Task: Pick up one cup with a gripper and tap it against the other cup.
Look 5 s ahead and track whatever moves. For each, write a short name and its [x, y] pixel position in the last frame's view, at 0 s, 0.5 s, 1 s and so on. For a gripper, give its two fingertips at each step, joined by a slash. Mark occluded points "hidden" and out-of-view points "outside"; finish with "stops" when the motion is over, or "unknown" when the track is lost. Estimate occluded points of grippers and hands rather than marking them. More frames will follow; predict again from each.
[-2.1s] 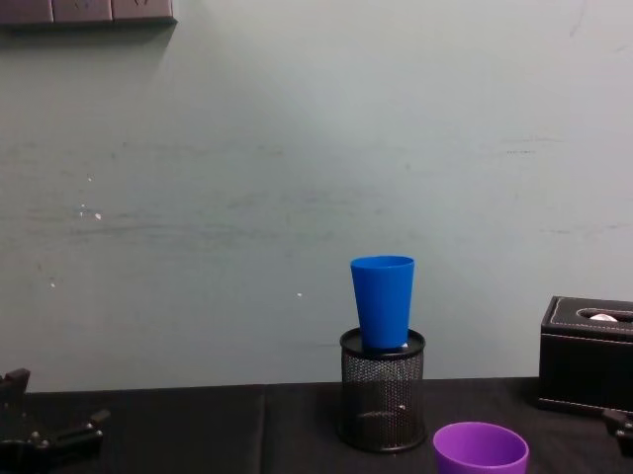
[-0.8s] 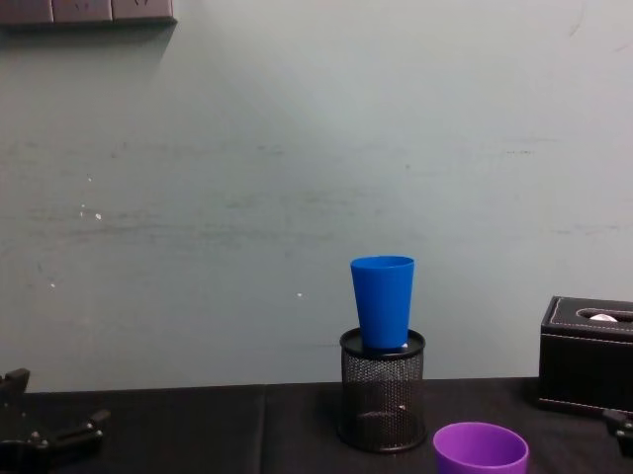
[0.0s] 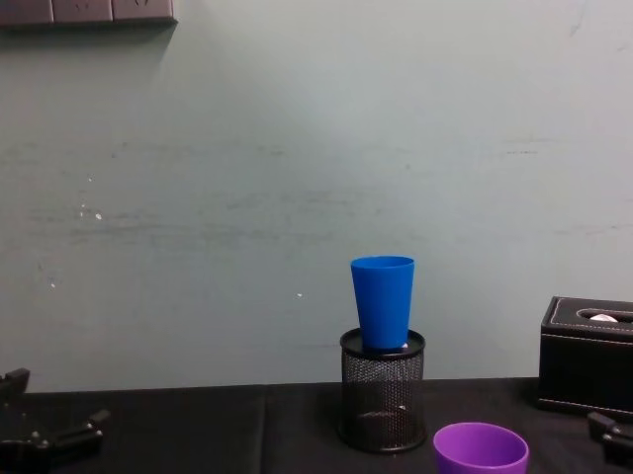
robot's right gripper: [595, 427]/outside [567, 443]/outside [529, 463]/[604, 429] outside/[560, 441] outside/[534, 447] outside/[518, 447] outside/[506, 441] [435, 472]/[500, 435] [437, 471]/[498, 437] [443, 468]/[492, 440] [443, 467]/[492, 440]

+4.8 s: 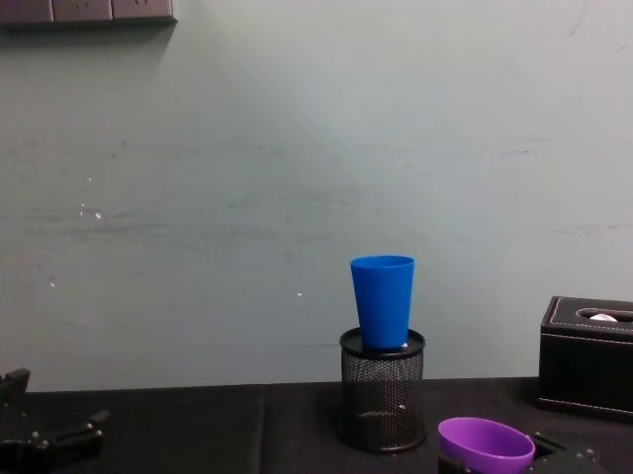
purple plastic cup: [485, 454] [486, 453] [487, 429] [493, 401] [500, 383] [498, 378] [488, 364] [473, 332] [448, 316] [444, 300] [433, 292]
robot's right gripper: [443, 467]/[491, 440] [444, 466]/[492, 439] [439, 420]/[488, 392] [457, 367]/[509, 339] [457, 365]/[509, 337] [457, 362]/[509, 335] [448, 347]/[497, 324] [435, 312]/[482, 292] [412, 298]/[458, 278] [409, 282]/[454, 264] [399, 273]/[442, 255]

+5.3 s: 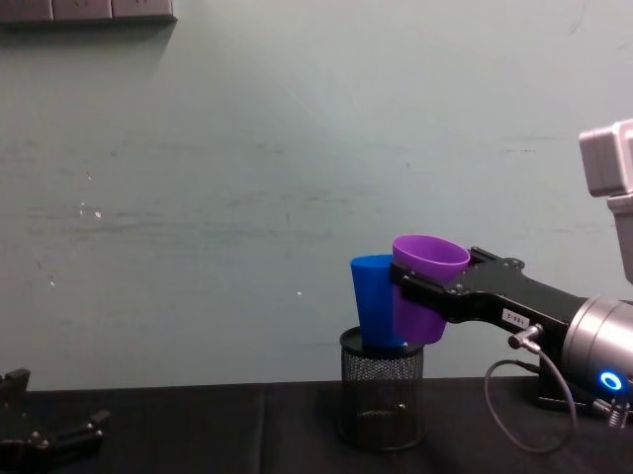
purple plastic cup: [426, 286] [421, 282] [417, 278] [416, 278] [420, 283] [426, 290] [434, 300] [455, 325] [475, 347] stops
robot's right gripper: [393, 269]/[435, 251] [390, 264]/[431, 246] [385, 260]/[425, 243] [383, 260]/[423, 243] [389, 265]/[430, 248] [391, 266]/[434, 248] [397, 281]/[440, 262] [423, 300]/[468, 282] [439, 330]/[485, 311] stops

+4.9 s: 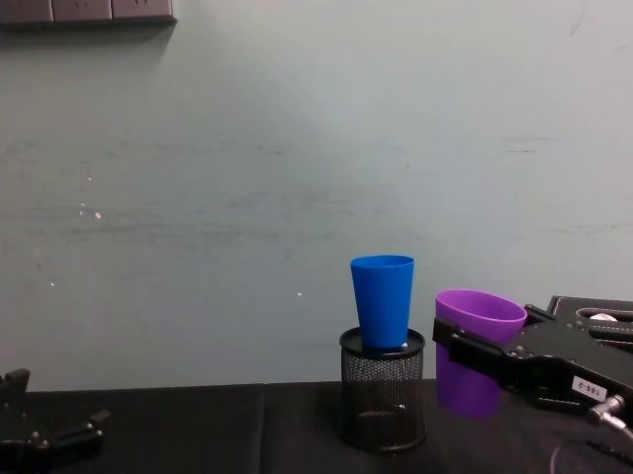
purple plastic cup: [476, 350] [473, 351] [470, 360] [471, 381] [478, 416] [488, 441] [490, 448] [483, 450] [480, 452] stops
robot's right gripper: [437, 327]/[483, 309] [437, 327]/[483, 309] [429, 337]/[473, 316] [433, 358]/[478, 339] [439, 394]/[485, 376] [450, 443]/[497, 421] [450, 452]/[497, 429] [443, 457]/[489, 433] [438, 461]/[484, 435] [437, 461]/[486, 434] [432, 466]/[494, 431]

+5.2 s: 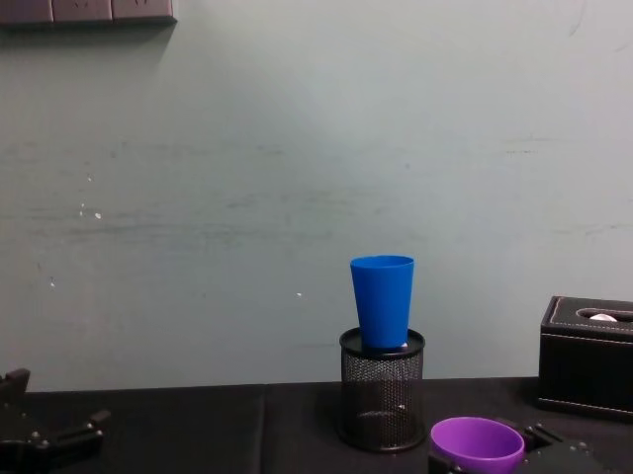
robot's right gripper: [432, 466]/[494, 431] [427, 460]/[489, 423] [425, 441]/[488, 404] [424, 417]/[487, 379] [435, 403]/[500, 367] [472, 388]/[541, 358] [525, 382]/[600, 356] [574, 400]/outside [581, 435]/outside [579, 453]/outside [578, 454]/outside

